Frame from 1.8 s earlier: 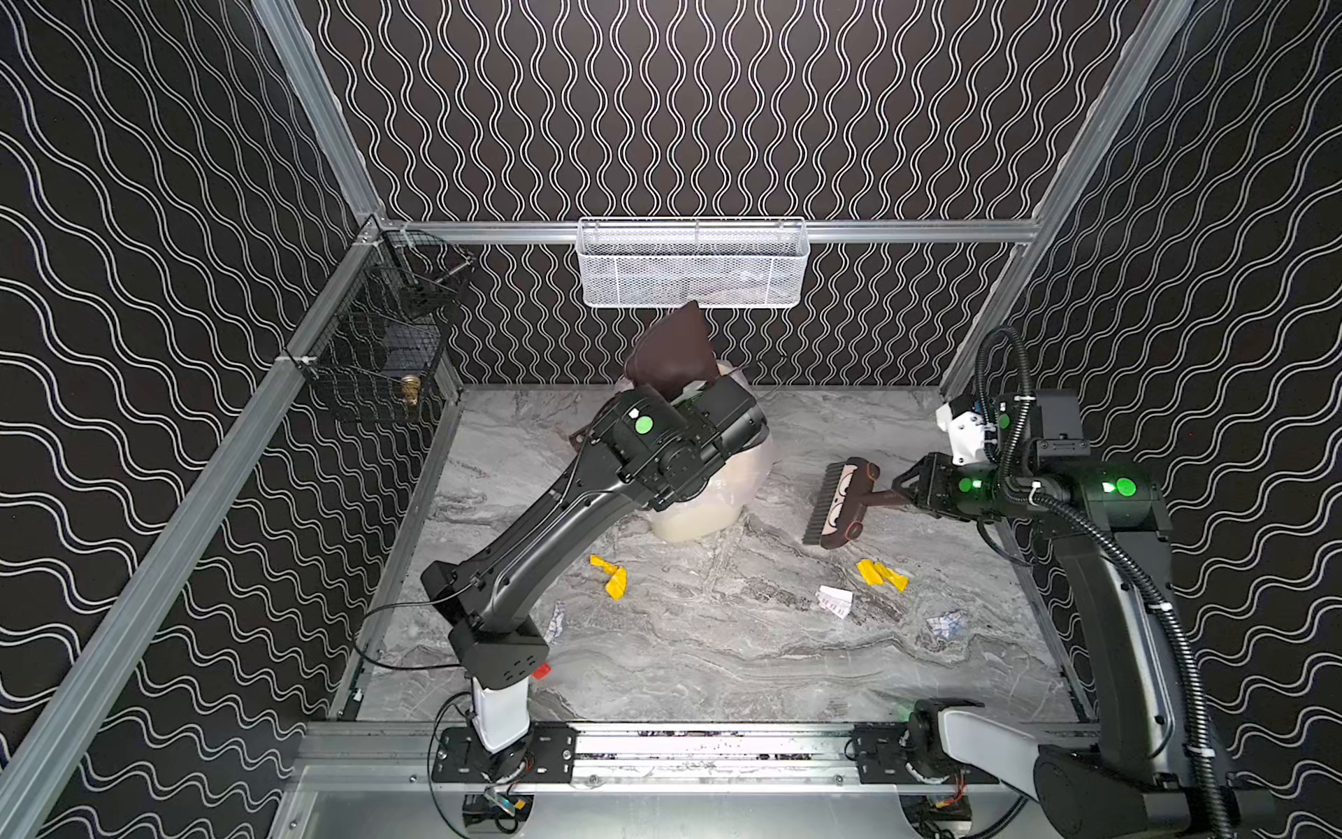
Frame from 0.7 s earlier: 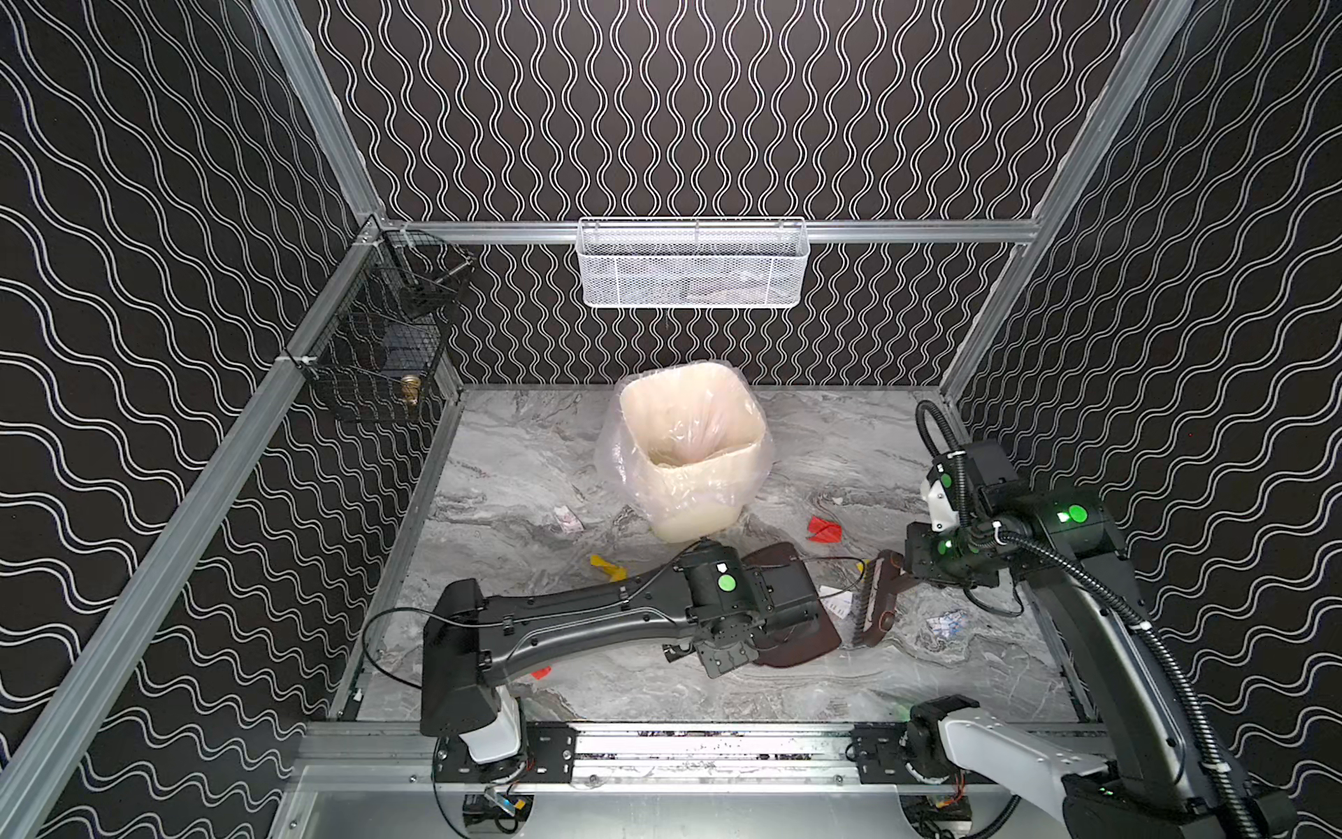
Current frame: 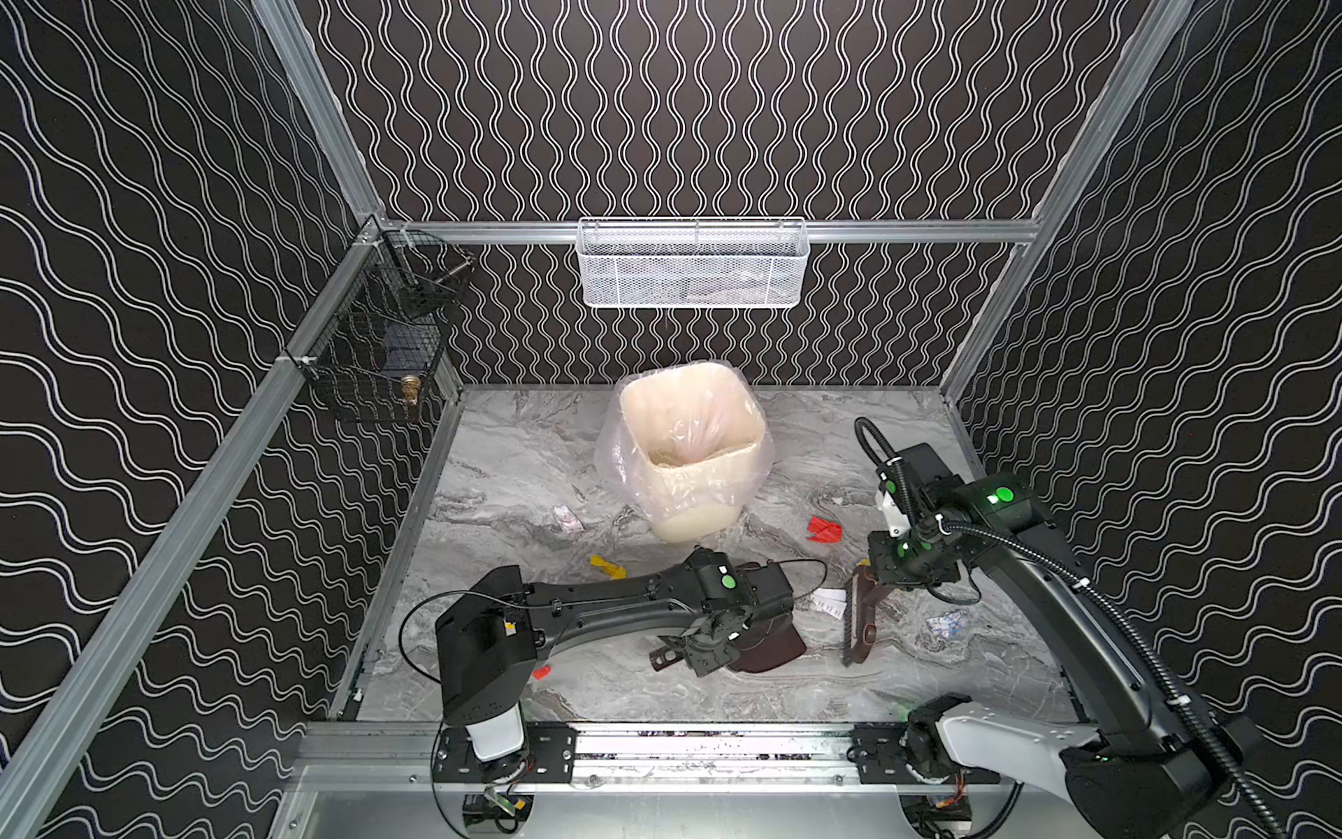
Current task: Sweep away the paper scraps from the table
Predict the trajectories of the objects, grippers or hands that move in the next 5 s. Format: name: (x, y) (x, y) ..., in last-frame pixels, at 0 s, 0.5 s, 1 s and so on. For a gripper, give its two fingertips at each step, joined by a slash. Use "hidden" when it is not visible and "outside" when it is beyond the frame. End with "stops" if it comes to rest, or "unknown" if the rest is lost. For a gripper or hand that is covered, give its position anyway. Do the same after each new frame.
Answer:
dark brown dustpan: (747, 631) (734, 638) (732, 628) (729, 618) (723, 611) (715, 594) (688, 564) (627, 514) (585, 459) (596, 425) (628, 404)
brown hand brush: (864, 608) (849, 598) (837, 600) (811, 604) (780, 605) (807, 562) (822, 537) (819, 522) (817, 510) (825, 508) (834, 522)
white paper scrap: (828, 600) (797, 596) (790, 597) (770, 599) (727, 602) (719, 588) (691, 561) (636, 511) (589, 454) (593, 421) (631, 409)
robot's left gripper: (692, 637)/(699, 653) (678, 648)/(685, 663) (679, 636)/(687, 651) (675, 627)/(682, 641) (675, 624)/(683, 638) (664, 621)/(675, 634) (633, 612)/(647, 624) (587, 583)/(605, 593) (542, 513)/(561, 517) (549, 451)/(566, 456) (584, 427)/(598, 437)
robot's right gripper: (874, 571)/(890, 570) (859, 563)/(875, 561) (848, 564)/(864, 562) (810, 569)/(823, 563) (792, 570)/(805, 564) (845, 525)/(860, 522) (859, 516)/(874, 516) (858, 501)/(872, 501) (856, 485)/(870, 485) (868, 488)/(882, 489) (875, 501)/(890, 501)

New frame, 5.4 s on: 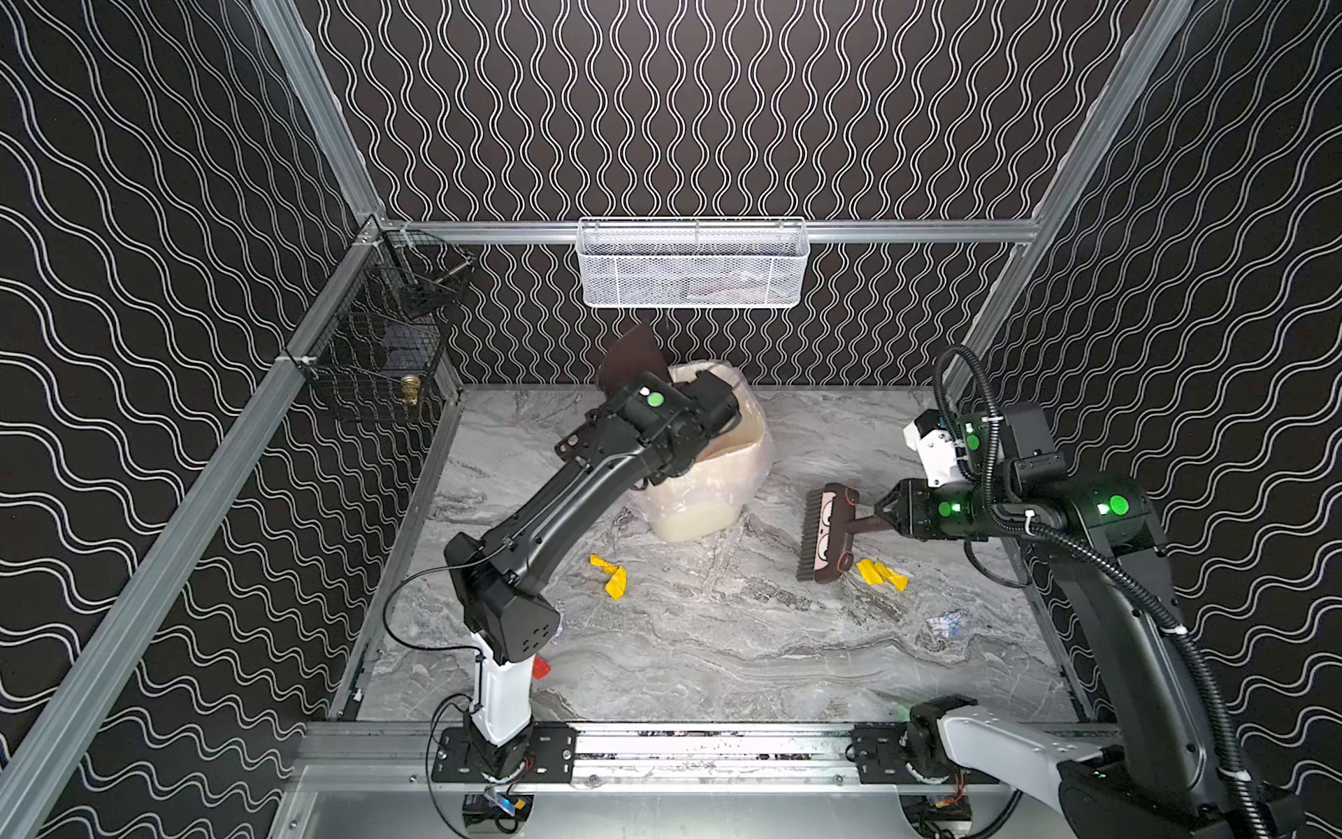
dark brown dustpan: (627, 382) (643, 389) (705, 382) (789, 467) (803, 537) (807, 582) (792, 594) (782, 604) (782, 608) (778, 614) (764, 626)
brown hand brush: (837, 531) (841, 540) (874, 531) (939, 543) (968, 575) (986, 598) (964, 571) (950, 568) (950, 608) (899, 597) (868, 580)
yellow paper scrap: (883, 575) (883, 575) (883, 575) (883, 575) (883, 575) (883, 575) (883, 575) (883, 575) (883, 575) (855, 571) (830, 563)
blue-white crumpled paper scrap: (946, 625) (946, 625) (946, 625) (947, 626) (951, 632) (953, 636) (946, 638) (935, 637) (920, 632) (872, 622) (837, 611)
robot's left gripper: (592, 417)/(599, 432) (595, 411)/(596, 427) (638, 406)/(646, 421) (737, 513)/(746, 529) (743, 589)/(751, 605) (741, 600)/(749, 616) (725, 616)/(733, 631) (720, 626)/(728, 641) (722, 630)/(730, 644) (718, 636)/(726, 650) (704, 649)/(712, 664)
robot's right gripper: (876, 509)/(891, 508) (876, 518)/(891, 517) (894, 511)/(909, 510) (961, 520)/(980, 522) (972, 545)/(990, 546) (987, 569)/(1005, 570) (946, 545)/(962, 543) (970, 555)/(987, 553) (950, 579)/(967, 576) (901, 565)/(916, 560) (877, 550)/(891, 543)

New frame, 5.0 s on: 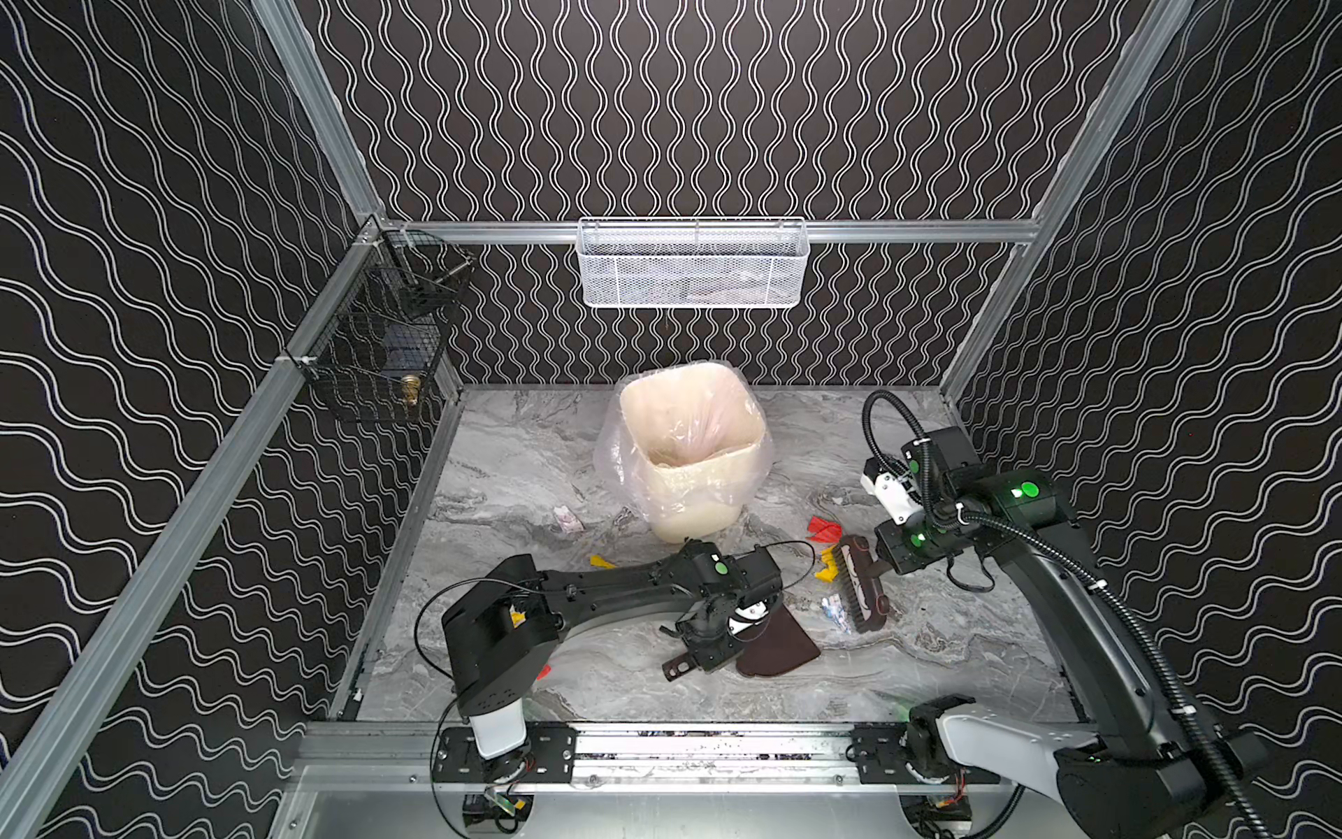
dark brown dustpan: (763, 627) (770, 628) (771, 629) (768, 628) (765, 627) (765, 625) (756, 613) (725, 584) (665, 547) (632, 508) (630, 468)
brown hand brush: (866, 579) (873, 595) (840, 603) (838, 598) (835, 594) (807, 598) (824, 568) (833, 536) (824, 522) stops
yellow paper scrap: (828, 562) (828, 564) (818, 574) (809, 587) (799, 601) (772, 619) (759, 609) (724, 577) (663, 529) (631, 487) (630, 453)
blue-white crumpled paper scrap: (835, 610) (829, 613) (811, 620) (803, 617) (793, 616) (767, 633) (756, 624) (729, 598) (681, 557) (656, 535) hidden
robot's left gripper: (704, 650)/(712, 664) (717, 647)/(725, 662) (716, 649)/(724, 663) (707, 656)/(716, 669) (710, 649)/(719, 662) (712, 646)/(721, 660) (702, 643)/(712, 656) (680, 638)/(691, 652) (628, 615)/(644, 626) (567, 555)/(586, 560) (545, 480)/(564, 483)
robot's right gripper: (878, 550)/(891, 543) (879, 565)/(892, 558) (849, 566)/(860, 556) (864, 551)/(876, 541) (833, 567)/(843, 556) (810, 565)/(818, 554) (842, 547)/(853, 538) (861, 504)/(874, 499) stops

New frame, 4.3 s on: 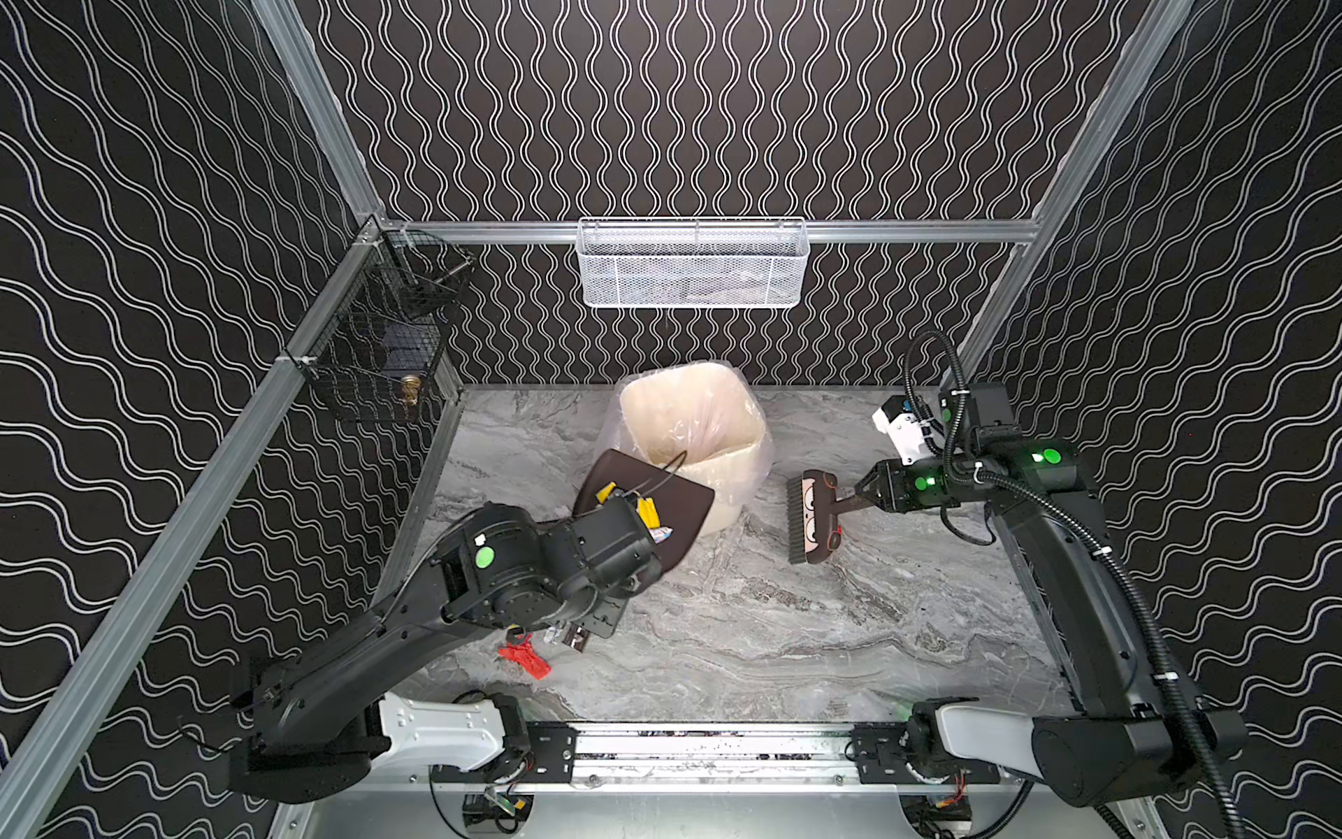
dark brown dustpan: (633, 526) (631, 487) (629, 447) (633, 409) (638, 389) (648, 388) (652, 392) (669, 377) (743, 476) (766, 582) (744, 622)
brown hand brush: (820, 514) (822, 524) (824, 535) (827, 543) (823, 545) (818, 547) (818, 547) (838, 535) (891, 521) (909, 512) (877, 513)
yellow paper scrap: (631, 503) (630, 469) (630, 434) (629, 407) hidden (707, 403) hidden hidden hidden hidden hidden
robot's left gripper: (595, 586)/(613, 595) (546, 517)/(565, 520) (557, 457)/(575, 462) (581, 434)/(596, 443) (597, 423)/(609, 436) (609, 417)/(614, 432) (615, 417)/(616, 433) (617, 405)/(625, 420) (698, 503)/(709, 520) (703, 615)/(712, 632) (680, 650)/(690, 664)
robot's right gripper: (859, 488)/(871, 485) (860, 491)/(872, 489) (862, 506)/(875, 504) (866, 517)/(879, 515) (863, 516)/(875, 514) (859, 518)/(871, 517) (858, 519)/(870, 517) (868, 512)/(881, 510) (920, 500)/(937, 497) (921, 494)/(936, 489) (879, 489)/(892, 482)

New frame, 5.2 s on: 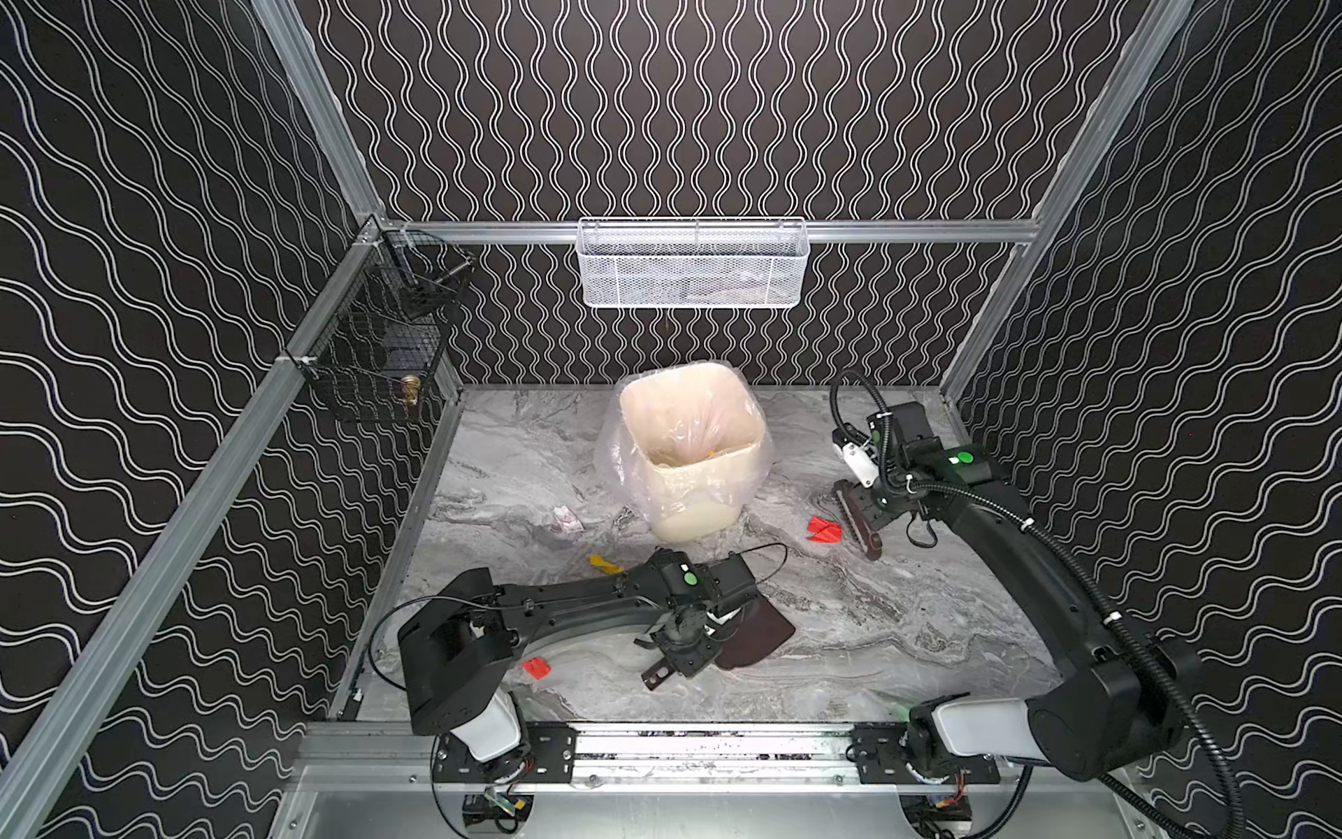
dark brown dustpan: (736, 627) (735, 627) (734, 627) (733, 629) (732, 631) (730, 637) (727, 650) (725, 652) (725, 639) (722, 601) (698, 557)
brown hand brush: (860, 516) (848, 535) (837, 554) (809, 583) (781, 601) (791, 577) (797, 583) (774, 613) (786, 588) (824, 548) (832, 534)
red paper scrap: (824, 531) (800, 557) (775, 583) hidden hidden (759, 601) (759, 600) (728, 628) (712, 628) (713, 608) hidden
robot's left gripper: (680, 650)/(691, 663) (672, 657)/(683, 669) (677, 653)/(687, 665) (681, 653)/(691, 665) (681, 654)/(691, 665) (680, 664)/(691, 676) (666, 684)/(677, 696) (670, 677)/(680, 689) (670, 667)/(681, 679) (665, 636)/(677, 649) (642, 606)/(657, 618)
robot's right gripper: (863, 499)/(875, 491) (833, 541)/(842, 530) (831, 545)/(841, 533) (805, 556)/(814, 544) (778, 576)/(786, 564) (824, 535)/(836, 525) (806, 550)/(816, 539) (765, 582)/(773, 571) (792, 554)/(803, 545) (849, 522)/(861, 514) (858, 508)/(871, 502)

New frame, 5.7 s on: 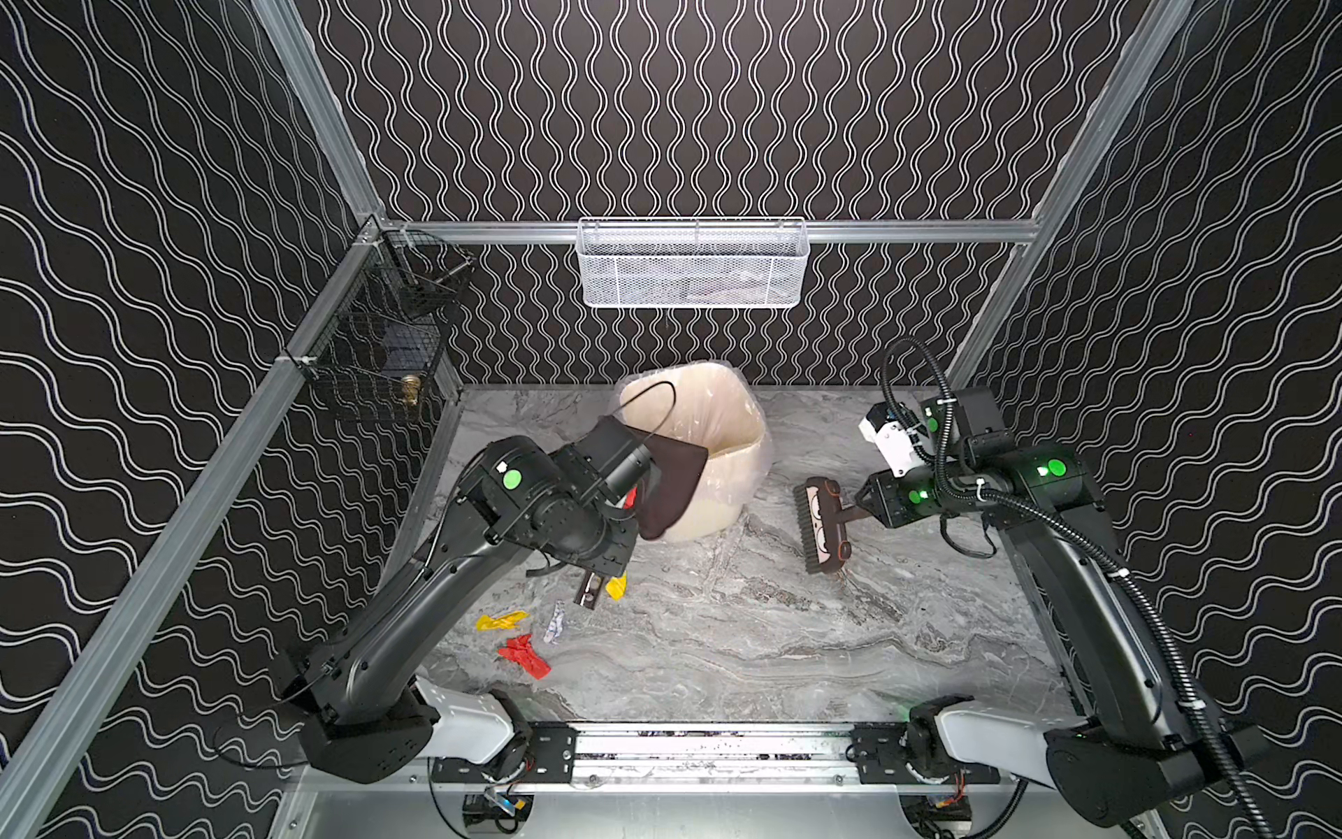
dark brown dustpan: (644, 493) (598, 443) (615, 427) (628, 405) (640, 388) (660, 397) (663, 384) (656, 375) (639, 414) (633, 448) (629, 461)
brown hand brush: (830, 522) (832, 520) (826, 524) (821, 531) (819, 538) (819, 542) (804, 558) (773, 582) (693, 610) (635, 602) (621, 589)
red paper scrap: (627, 497) (581, 445) hidden hidden hidden hidden hidden hidden hidden hidden hidden
robot's left gripper: (600, 548)/(618, 554) (559, 495)/(577, 498) (571, 462)/(587, 467) (580, 442)/(594, 452) (595, 419)/(604, 433) (615, 416)/(617, 432) (622, 413)/(623, 429) (607, 421)/(619, 435) (582, 481)/(598, 493) (578, 511)/(594, 523) (579, 523)/(595, 535)
robot's right gripper: (858, 498)/(871, 493) (862, 497)/(875, 492) (860, 492)/(873, 488) (856, 500)/(869, 496) (851, 507)/(864, 503) (854, 512)/(867, 508) (857, 522)/(869, 518) (826, 551)/(835, 548) (743, 596)/(750, 592) (672, 582)/(682, 578) (682, 565)/(692, 564)

